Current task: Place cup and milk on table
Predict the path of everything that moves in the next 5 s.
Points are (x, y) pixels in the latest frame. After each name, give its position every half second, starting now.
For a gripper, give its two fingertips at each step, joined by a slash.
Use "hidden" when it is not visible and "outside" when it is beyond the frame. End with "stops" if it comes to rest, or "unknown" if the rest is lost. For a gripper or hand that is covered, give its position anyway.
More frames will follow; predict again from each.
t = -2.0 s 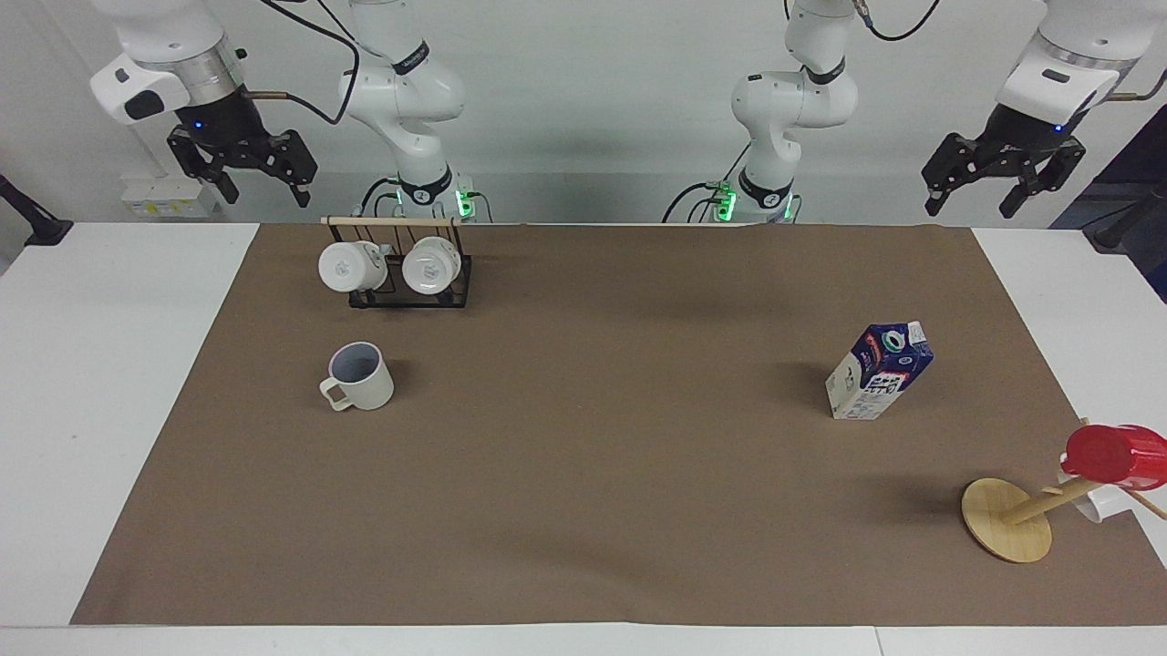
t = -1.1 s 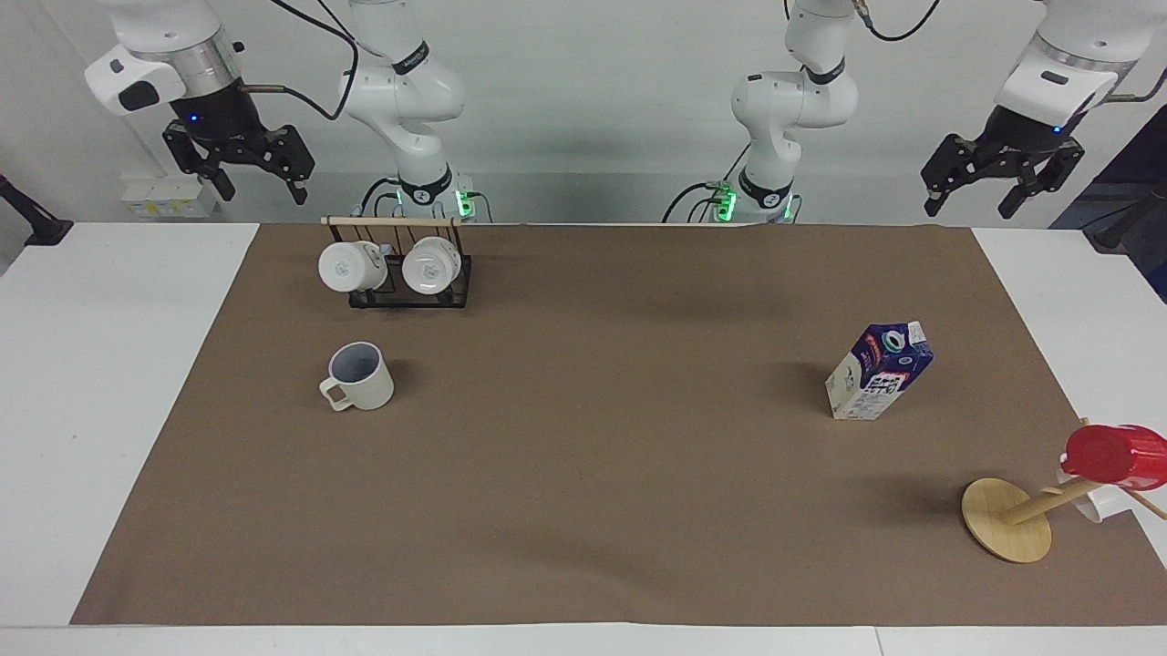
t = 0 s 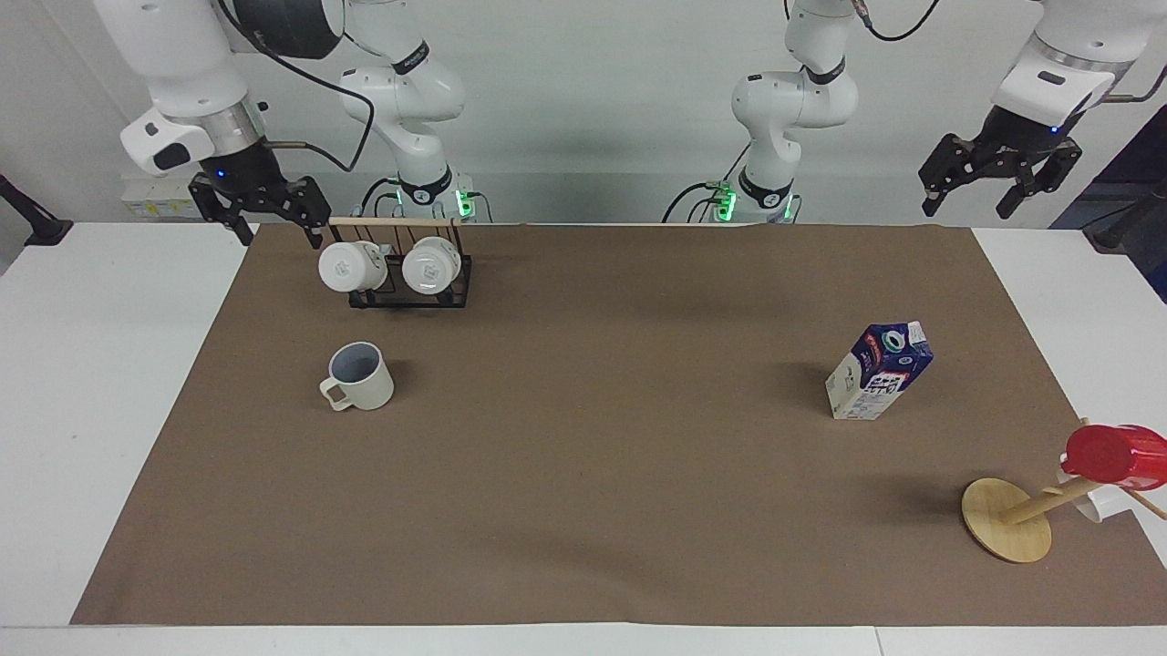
white mug with dark interior: (359, 375) (359, 375) (359, 375) (359, 375) (359, 375) (360, 375) (378, 374) (420, 370) (471, 366) (503, 365) (532, 366)
left gripper: (246, 242)/(317, 246) (305, 300)/(370, 301) (329, 345)/(391, 347) (342, 363)/(401, 365) (351, 370)/(403, 373) (365, 372)/(396, 376) (388, 370)/(407, 375) (432, 364)/(450, 369) (484, 359)/(502, 364) (516, 357)/(534, 363) (545, 359)/(563, 366)

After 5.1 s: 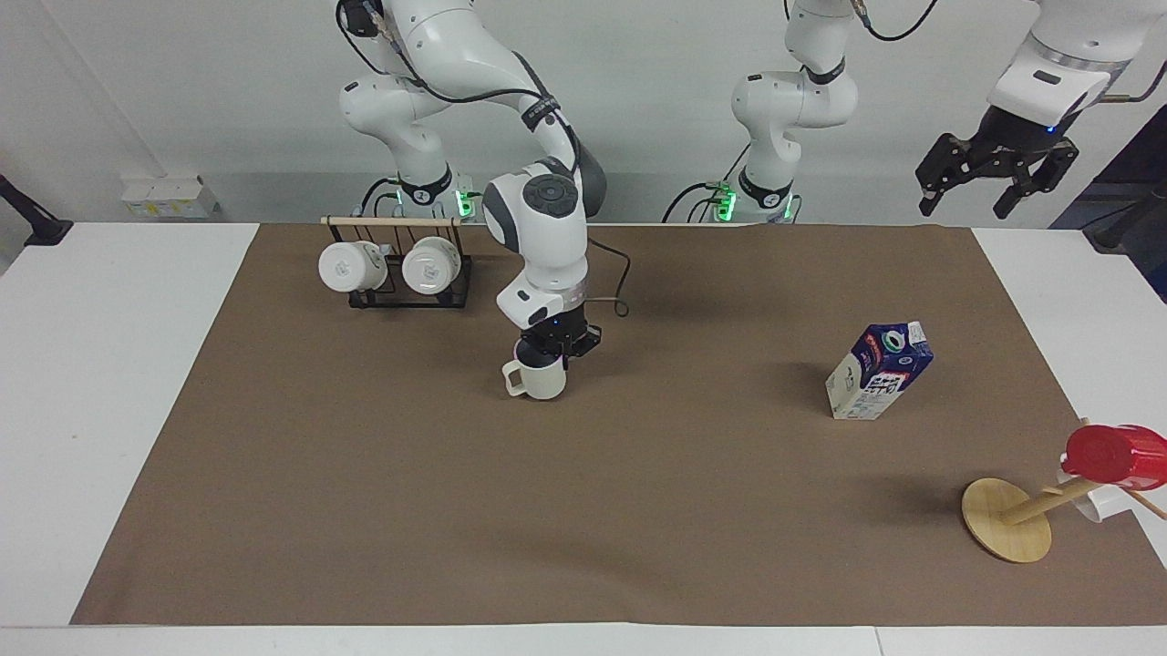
blue and white milk carton: (879, 370) (879, 370) (879, 370) (879, 370) (879, 370) (879, 370) (879, 370) (879, 370) (873, 370) (811, 365) (717, 359)
left gripper: (549, 359)/(567, 366) (549, 359)/(567, 368) (546, 363)/(570, 369) (526, 356)/(567, 361) (449, 310)/(513, 313) (370, 293)/(436, 297) (294, 250)/(365, 254) (250, 213)/(323, 219) (249, 212)/(322, 217) (257, 200)/(328, 205) (254, 195)/(325, 202)
right gripper: (924, 215)/(999, 217) (924, 215)/(999, 217) (923, 220)/(997, 224) (914, 247)/(986, 251) (890, 329)/(957, 333) (880, 349)/(945, 353) (874, 352)/(932, 357) (875, 354)/(922, 357) (869, 352)/(915, 356) (807, 342)/(852, 345) (709, 334)/(752, 338)

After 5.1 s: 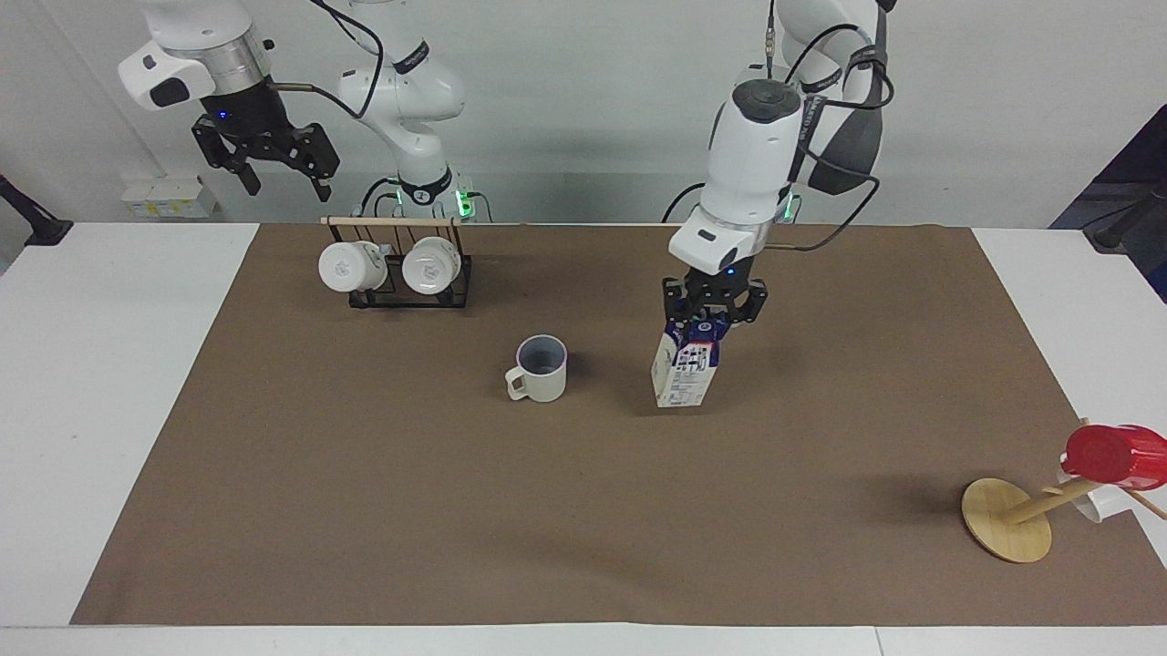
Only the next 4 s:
blue and white milk carton: (689, 357) (627, 363) (616, 363) (611, 359) stops
right gripper: (680, 332)/(722, 335) (611, 348)/(653, 350) (602, 344)/(642, 346) (594, 341)/(642, 342) (593, 333)/(655, 335) (731, 275)/(801, 274) (841, 263)/(914, 265) (892, 241)/(966, 242) (916, 230)/(990, 233)

